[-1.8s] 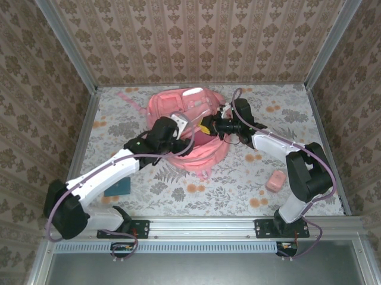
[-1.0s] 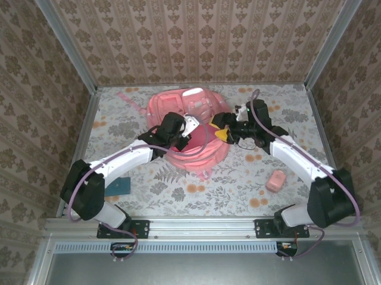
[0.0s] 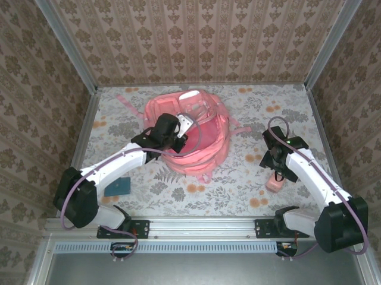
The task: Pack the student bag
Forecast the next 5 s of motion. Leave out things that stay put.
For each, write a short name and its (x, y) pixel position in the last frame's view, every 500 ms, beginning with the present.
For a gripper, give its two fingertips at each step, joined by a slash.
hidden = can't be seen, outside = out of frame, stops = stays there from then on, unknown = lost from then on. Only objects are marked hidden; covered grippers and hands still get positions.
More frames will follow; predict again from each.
pink backpack: (187, 132) (188, 132) (191, 132) (195, 132) (195, 132) (195, 131) (195, 133) stops
small pink case: (276, 181) (274, 181) (257, 155) (214, 126) (200, 124) (194, 126) (193, 128) (193, 128) (193, 128) (197, 130) (204, 135)
robot's left gripper: (183, 134)/(184, 135) (184, 134)/(185, 135) (185, 125)/(187, 126) (189, 120)/(191, 120) (188, 117)/(190, 117) (188, 115)/(190, 115) (190, 116)/(191, 116) (189, 114)/(190, 115) (188, 116)/(189, 116) (199, 121)/(200, 121) (207, 125)/(209, 125)
robot's right gripper: (270, 166)/(290, 175) (268, 174)/(282, 182) (255, 148)/(264, 155) (215, 120)/(222, 126) (198, 115)/(207, 125) (200, 114)/(207, 121) (196, 127)/(200, 131) (186, 121)/(188, 123) (204, 118)/(209, 124) (228, 124)/(237, 134) (225, 136)/(233, 144)

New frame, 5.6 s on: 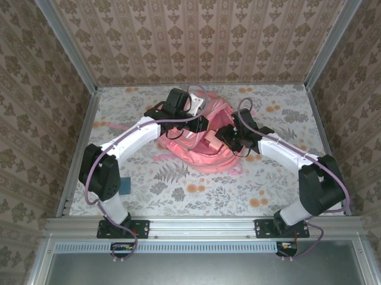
pink backpack: (199, 134) (199, 133) (199, 130) (199, 129) (197, 128) stops
robot's left gripper: (207, 125)/(208, 125) (205, 122)/(206, 122) (202, 117)/(203, 117) (200, 116)/(207, 117) (172, 134)/(181, 130) (169, 140)/(173, 134) (166, 141)/(171, 136) (170, 136)/(170, 136) (170, 131)/(170, 131) stops
robot's right gripper: (218, 137)/(224, 142) (209, 139)/(216, 146) (192, 130)/(196, 134) (212, 130)/(217, 137) (225, 140)/(236, 148) (204, 150)/(217, 156) (193, 152)/(206, 157) (186, 156)/(197, 158) (180, 159)/(188, 160) (183, 153)/(189, 154) (187, 151)/(194, 152)

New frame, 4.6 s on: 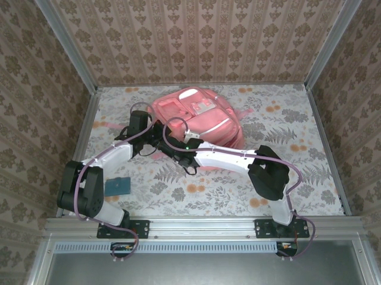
pink backpack: (198, 127) (198, 126) (196, 125) (194, 125) (185, 124) (185, 125) (185, 126) (185, 127) (190, 129) (197, 132) (197, 131)
robot's left gripper: (170, 131)/(170, 131) (171, 132)/(171, 132) (171, 132)/(171, 132) (168, 132)/(168, 132) (150, 133)/(156, 126) (156, 149)/(159, 143) (160, 147)/(162, 143) (161, 144)/(161, 144) (160, 141)/(160, 141) (151, 138)/(156, 132) (160, 148)/(166, 143)
robot's right gripper: (185, 153)/(190, 154) (187, 150)/(195, 152) (196, 150)/(197, 150) (208, 154)/(209, 154) (178, 156)/(178, 156) (170, 156)/(171, 156) (170, 157)/(170, 157) (188, 155)/(188, 155) (201, 150)/(202, 150) (183, 158)/(184, 158) (178, 156)/(179, 155)

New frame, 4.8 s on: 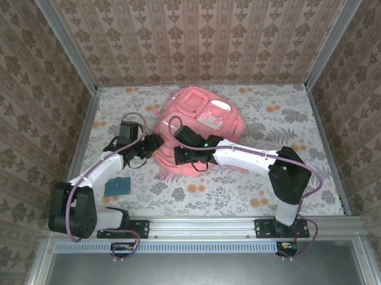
robot's left gripper: (157, 148)/(163, 142) (163, 149)/(169, 143) (167, 146)/(167, 146) (167, 146)/(167, 146) (166, 147)/(166, 147) (163, 147)/(163, 147) (163, 147)/(163, 147) (163, 147)/(163, 147) (164, 147)/(164, 147) (164, 147)/(164, 147) (167, 148)/(167, 148)
robot's right gripper: (179, 155)/(179, 155) (178, 156)/(178, 156) (189, 158)/(189, 158) (216, 151)/(217, 151) (224, 141)/(224, 141) (218, 137)/(231, 136) (196, 147)/(209, 145) (191, 147)/(206, 143) (194, 157)/(203, 154) (197, 157)/(200, 156) (189, 159)/(189, 159)

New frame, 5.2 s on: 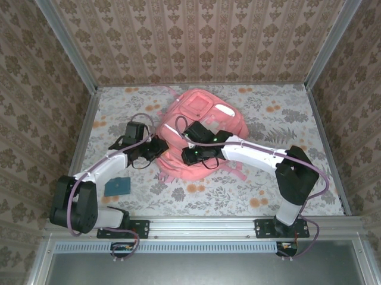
pink backpack: (200, 134) (200, 134) (200, 134) (200, 134) (201, 134) (205, 135) (209, 139) stops
robot's left gripper: (168, 149)/(169, 148) (164, 147)/(171, 144) (181, 154)/(187, 155) (184, 157)/(187, 158) (183, 154)/(183, 154) (185, 148)/(185, 148) (206, 157)/(206, 157) (200, 154)/(200, 154) (201, 161)/(207, 163) (206, 163)/(211, 165) (206, 163)/(206, 163)
robot's right gripper: (185, 159)/(187, 159) (199, 144)/(212, 148) (202, 145)/(211, 152) (199, 146)/(207, 153) (209, 147)/(211, 148) (211, 140)/(221, 148) (220, 150)/(226, 159) (223, 154)/(225, 157) stops

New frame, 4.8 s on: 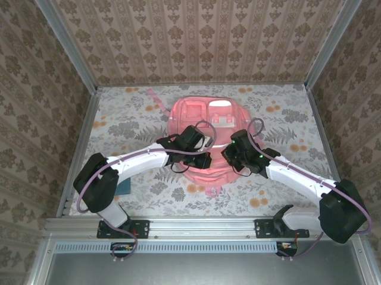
teal wallet: (117, 186) (117, 186) (117, 186) (117, 186) (117, 186) (117, 186) (117, 186) (117, 186) (119, 185) (129, 177) (144, 173)
robot's left gripper: (209, 164)/(209, 164) (191, 160)/(191, 160) (178, 153)/(181, 154) (192, 163)/(198, 166) (193, 163)/(194, 163) (182, 157)/(182, 157) (178, 148)/(179, 148) (131, 153)/(149, 149) (120, 181)/(135, 170) (137, 172)/(150, 162) (150, 161)/(161, 155)
robot's right gripper: (224, 154)/(224, 155) (226, 152)/(226, 153) (228, 153)/(228, 153) (228, 153)/(228, 153) (228, 153)/(228, 153) (228, 152)/(228, 152) (226, 150)/(226, 151) (218, 141)/(230, 152) (211, 142)/(228, 151) (210, 140)/(227, 149) (185, 140)/(202, 144)

